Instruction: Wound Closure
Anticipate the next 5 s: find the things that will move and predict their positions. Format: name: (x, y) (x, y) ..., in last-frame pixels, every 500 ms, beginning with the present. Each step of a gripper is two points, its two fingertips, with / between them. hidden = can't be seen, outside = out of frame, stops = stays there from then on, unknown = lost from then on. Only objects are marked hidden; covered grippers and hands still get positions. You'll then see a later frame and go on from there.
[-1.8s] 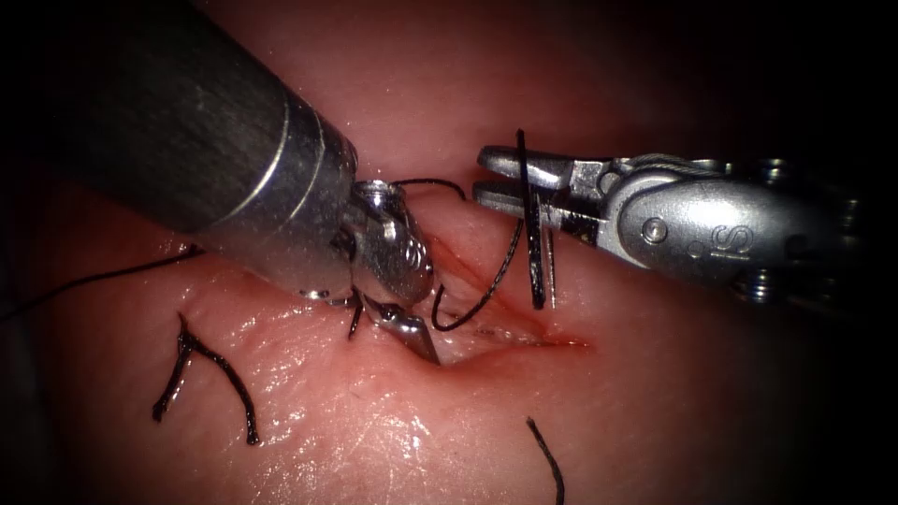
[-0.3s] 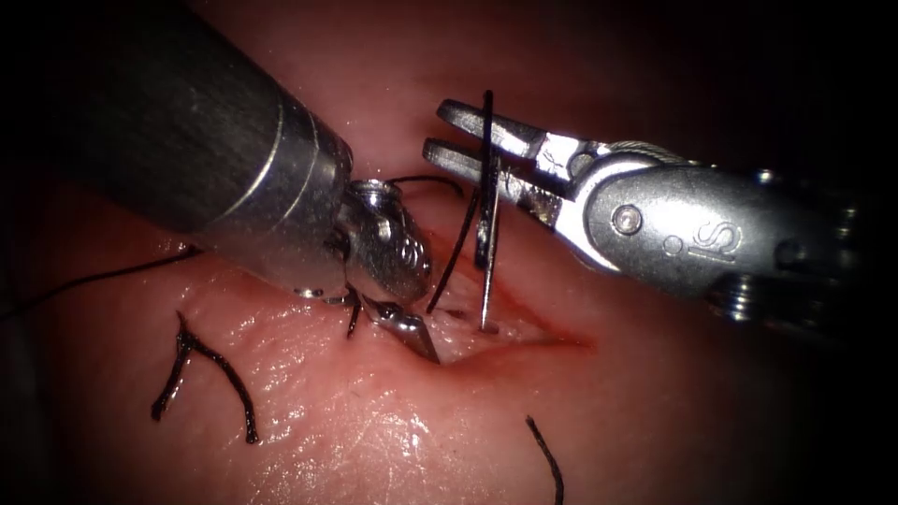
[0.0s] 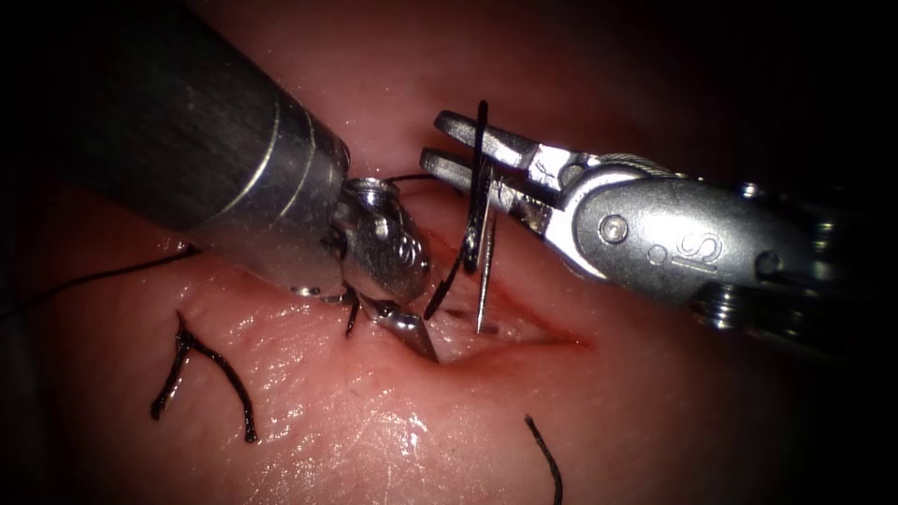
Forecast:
curved suture needle: (481, 236) (449, 238) (418, 231) (482, 217) (545, 203) (609, 189) (560, 204) (529, 213) (510, 217) (486, 217) (470, 213)
long black suture thread: (446, 245) (414, 217) (400, 217) (428, 222) (456, 227) (484, 231) (479, 221) (470, 217) (458, 217) (445, 213) (432, 206)
left gripper: (435, 361)/(425, 292) (417, 387)/(418, 281) (417, 389)/(417, 278) (434, 355)/(433, 274) (450, 321)/(450, 269) (467, 288)/(466, 265) (459, 268)/(462, 252) (457, 276)/(460, 251) (456, 301)/(459, 255) (450, 309)/(451, 253) (449, 320)/(444, 251)
right gripper: (436, 119)/(422, 159) (408, 135)/(393, 170) (375, 132)/(359, 167) (442, 111)/(425, 146) (510, 90)/(491, 125) (578, 69)/(557, 104) (527, 88)/(507, 123) (495, 100)/(476, 135) (476, 108)/(457, 141) (456, 113)/(435, 144) (438, 104)/(417, 135)

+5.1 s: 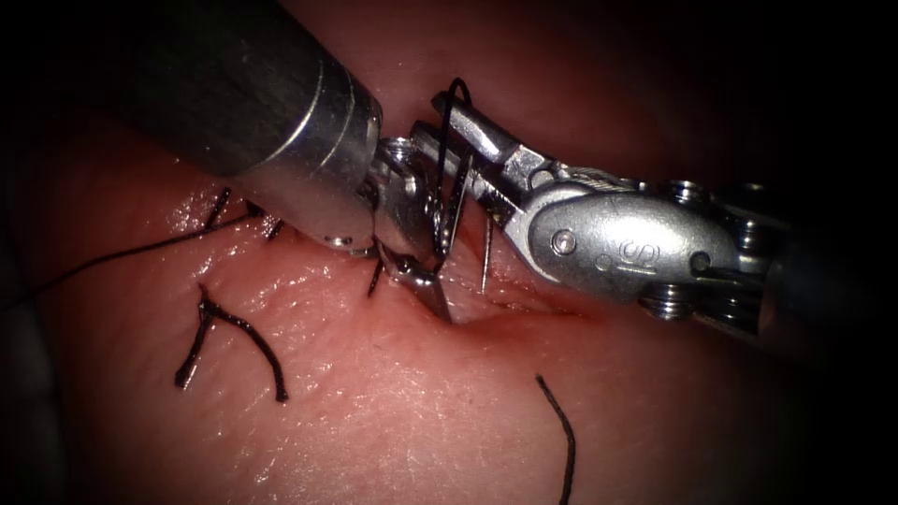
curved suture needle: (470, 210) (467, 231) (487, 231) (484, 227) (478, 222) (475, 216) (485, 209) (485, 204) (492, 197) (484, 200) (480, 212)
long black suture thread: (429, 203) (435, 189) (447, 189) (451, 183) (454, 177) (459, 172) (470, 175) (470, 173) (464, 174) (454, 169) (450, 173)
left gripper: (450, 323)/(443, 250) (453, 316)/(457, 236) (427, 291)/(428, 152) (432, 343)/(431, 224) (442, 406)/(440, 320) (447, 451)/(444, 395) (433, 425)/(430, 391) (435, 426)/(433, 401) (431, 424)/(429, 404) (424, 424)/(422, 404) (413, 423)/(412, 403)
right gripper: (435, 98)/(414, 129) (443, 122)/(417, 149) (468, 129)/(441, 159) (474, 117)/(445, 145) (476, 102)/(445, 129) (480, 89)/(447, 114) (486, 86)/(457, 111) (482, 79)/(457, 103) (479, 72)/(460, 94) (468, 79)/(452, 101) (464, 96)/(450, 117)

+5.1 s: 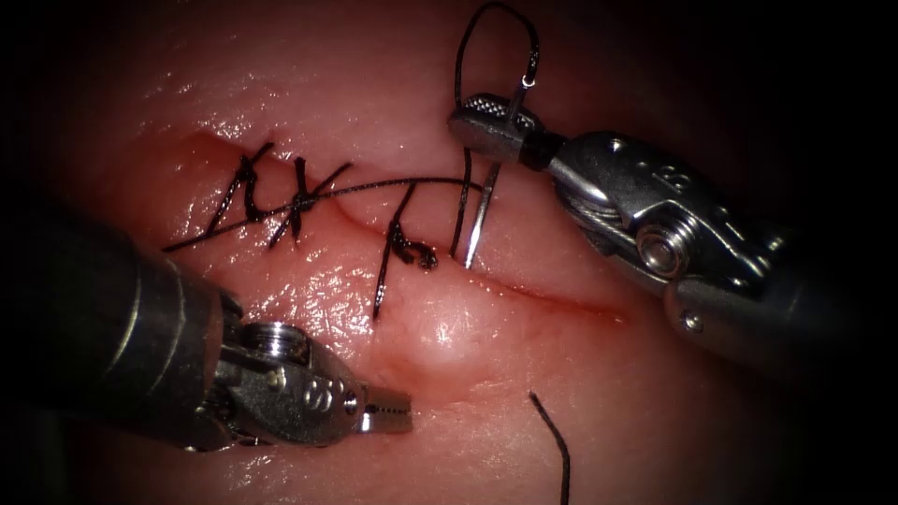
curved suture needle: (480, 215) (474, 234) (466, 236) (458, 266) (441, 300) (444, 303) (453, 283) (461, 264) (455, 284) (445, 315) (435, 345)
long black suture thread: (449, 174) (441, 180) (428, 182) (399, 206) (386, 220) (395, 222) (400, 193) (406, 163) (409, 163) (411, 170) (414, 177)
left gripper: (411, 422)/(410, 403) (406, 422)/(404, 403) (404, 424)/(404, 404) (401, 424)/(401, 405) (397, 418)/(397, 401) (397, 415)/(397, 396) stops
right gripper: (463, 100)/(450, 121) (456, 126)/(442, 149) (438, 149)/(427, 168) (420, 202)/(412, 219) (404, 241)/(397, 256) (413, 235)/(401, 254) (437, 191)/(414, 220) (462, 146)/(427, 185) (454, 172)/(425, 204) (437, 215)/(419, 237) (420, 258)/(414, 269)

